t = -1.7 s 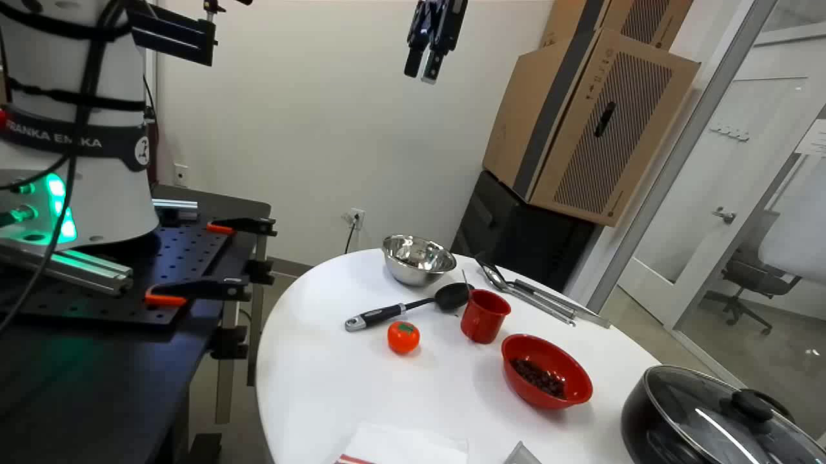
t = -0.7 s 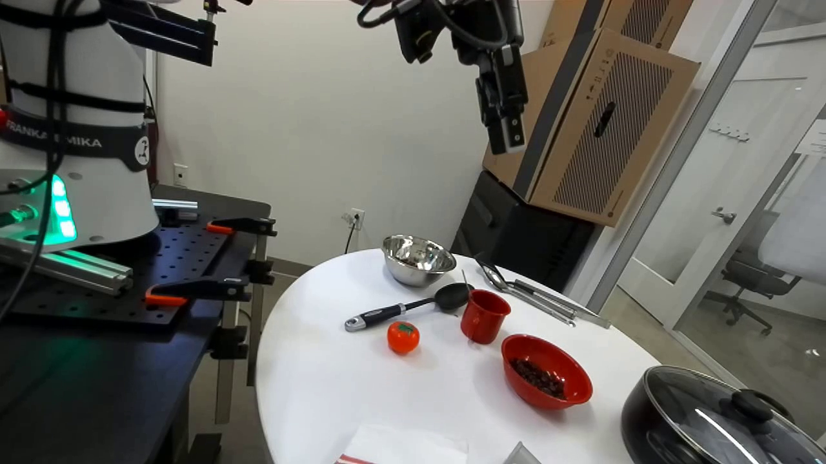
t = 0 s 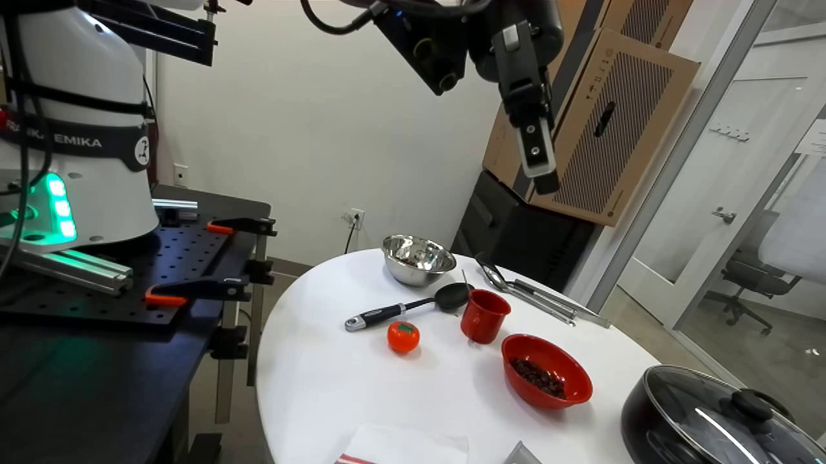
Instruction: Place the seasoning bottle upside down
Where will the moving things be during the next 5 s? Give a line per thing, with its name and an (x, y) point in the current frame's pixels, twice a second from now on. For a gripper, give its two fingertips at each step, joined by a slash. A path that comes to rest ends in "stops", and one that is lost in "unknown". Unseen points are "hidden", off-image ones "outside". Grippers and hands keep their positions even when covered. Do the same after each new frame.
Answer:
gripper: (543, 179)/(551, 196) (558, 166)/(566, 176) (539, 187)/(564, 197) (449, 318)/(480, 306) (450, 388)/(477, 363) (458, 384)/(483, 360) (489, 381)/(515, 364) (511, 427)/(538, 411) (509, 453)/(530, 436) outside/(537, 445) outside/(533, 449)

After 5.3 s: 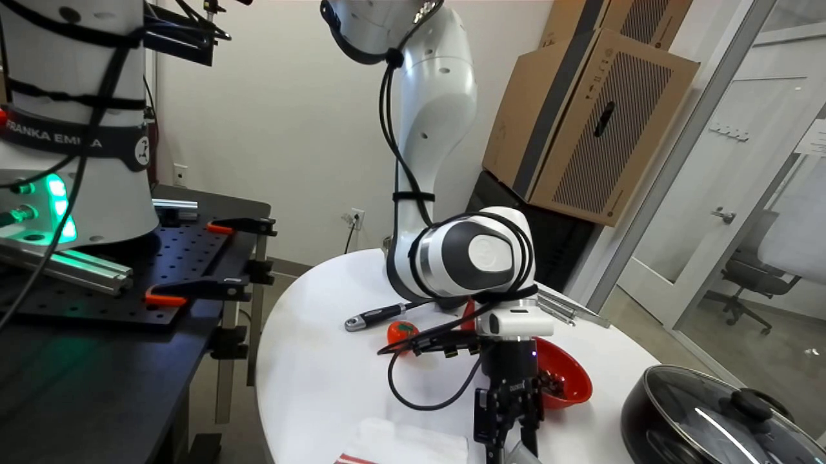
grey seasoning bottle: (527, 463) (526, 456) (525, 449) (523, 438) (504, 386) (441, 348) (389, 324) (391, 330) (396, 333) (392, 324) (402, 347)
gripper: outside/(531, 458) outside outside (502, 441)/(516, 428) (486, 386)/(498, 373) (424, 342)/(435, 331) (374, 317)/(385, 309) (384, 327)/(395, 320) (384, 328)/(396, 321) (380, 309)/(392, 304) (390, 339)/(403, 335)

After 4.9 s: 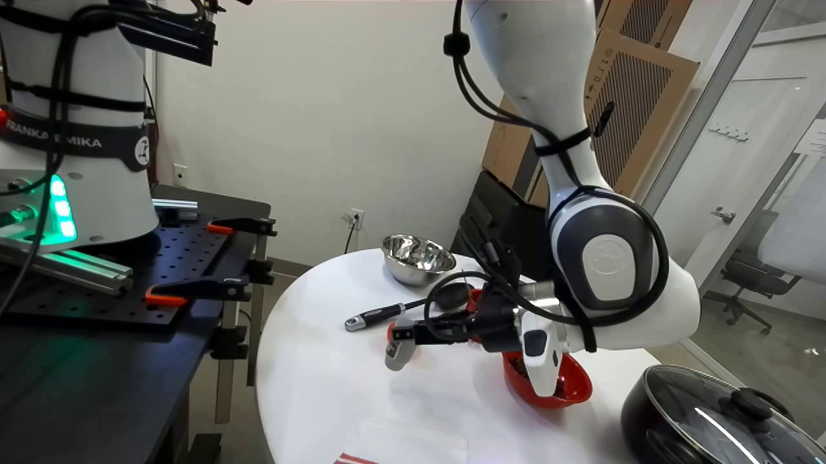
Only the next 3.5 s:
grey seasoning bottle: (401, 345) (406, 358) (410, 371) (414, 377) (419, 378) (424, 379) stops
gripper: (390, 335)/(403, 330) (381, 353)/(394, 351) (393, 358)/(407, 355) (409, 368)/(423, 364) (412, 375)/(433, 368) (415, 381)/(442, 370) (417, 372)/(444, 361) (422, 338)/(449, 326)

